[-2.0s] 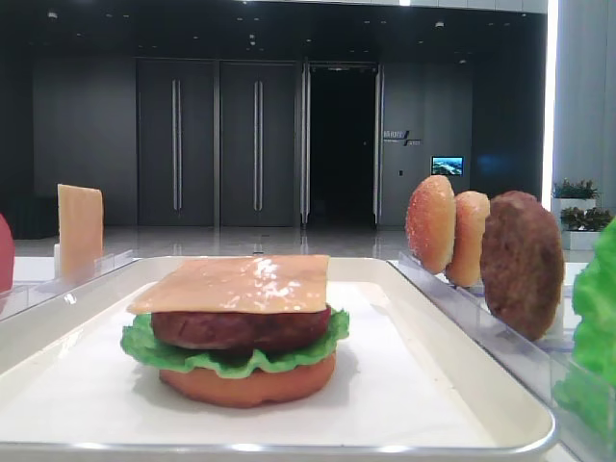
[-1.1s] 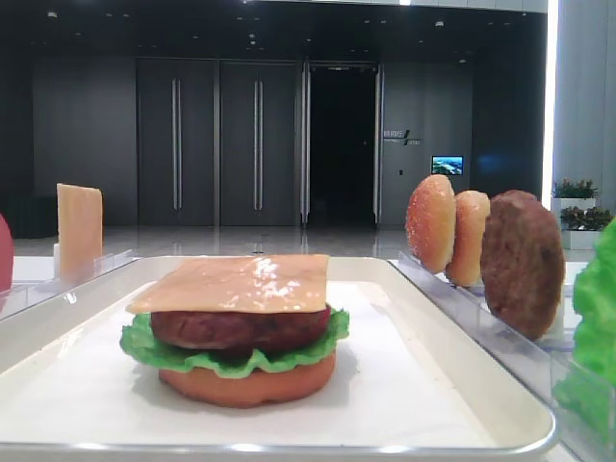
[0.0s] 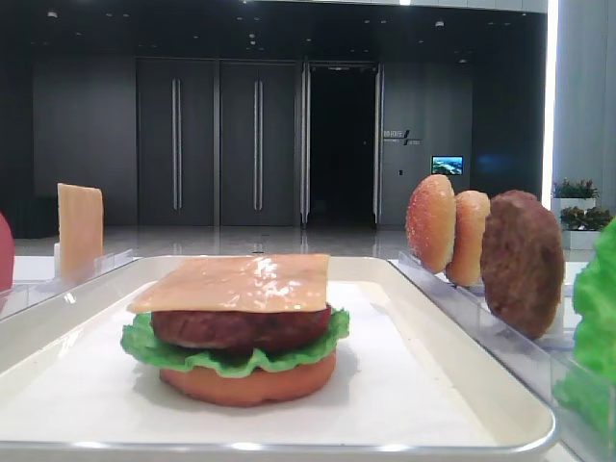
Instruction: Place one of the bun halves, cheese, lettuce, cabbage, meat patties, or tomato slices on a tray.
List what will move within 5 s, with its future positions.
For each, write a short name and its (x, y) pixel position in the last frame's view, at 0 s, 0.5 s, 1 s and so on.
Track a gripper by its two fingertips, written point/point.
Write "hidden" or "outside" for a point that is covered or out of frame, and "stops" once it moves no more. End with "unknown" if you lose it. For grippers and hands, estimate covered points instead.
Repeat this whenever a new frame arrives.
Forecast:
robot's right gripper: outside (598, 85)/outside (580, 92)/outside (469, 89)/(514, 93) (422, 102)/(473, 105) (408, 158)/(459, 163) (401, 184)/(452, 190) (391, 183)/(442, 192) (389, 183)/(440, 192) (390, 201)/(439, 209) (400, 204)/(437, 209)

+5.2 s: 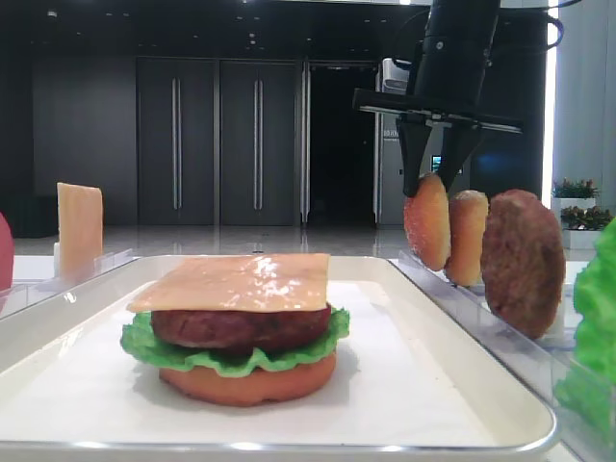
sesame top bun half: (427, 222) (415, 178) (402, 133) (380, 91) (322, 58) (264, 26) (211, 68) (184, 148) (185, 184) (191, 200) (194, 206)
robot's right gripper: (411, 205)/(435, 208) (404, 204)/(428, 207) (386, 140)/(408, 147) (380, 54)/(403, 63) outside outside (208, 9)/(235, 53) (185, 110)/(209, 149) (184, 146)/(209, 184) (193, 159)/(219, 195) (197, 165)/(222, 200)

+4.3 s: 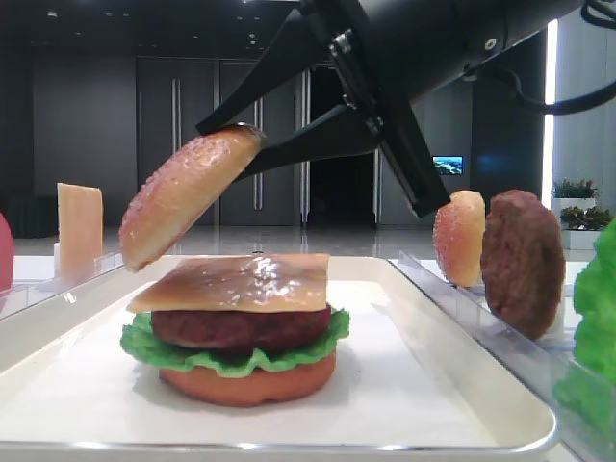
sesame top bun half: (190, 198) (193, 204) (197, 209) (197, 210) (197, 210) (196, 209) (195, 211) (195, 215) (197, 220) (207, 228) (217, 236)
robot's right gripper: (190, 154)/(215, 190) (196, 164)/(222, 200) (197, 165)/(223, 201) (197, 166)/(223, 202) (197, 166)/(223, 202) (195, 164)/(225, 205) (193, 160)/(228, 208) (190, 157)/(230, 211) (191, 158)/(231, 213) (196, 169)/(243, 227) (195, 171)/(255, 243)

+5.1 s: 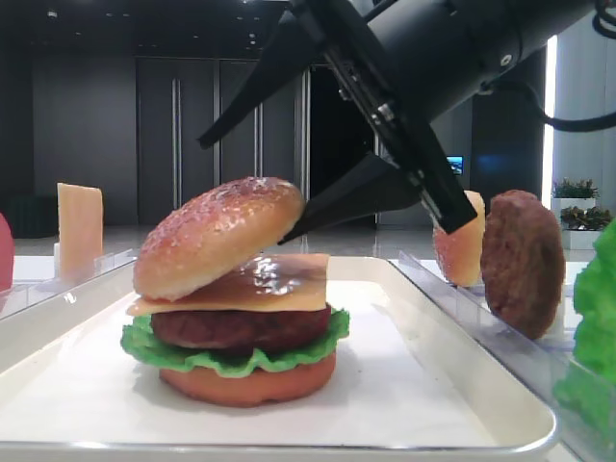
sesame top bun half: (218, 238) (224, 247) (230, 256) stops
robot's right gripper: (197, 174)/(257, 245) (212, 194)/(275, 260) (238, 164)/(302, 222) (277, 112)/(337, 154) (416, 85)/(470, 109) (610, 117)/outside outside outside outside outside outside

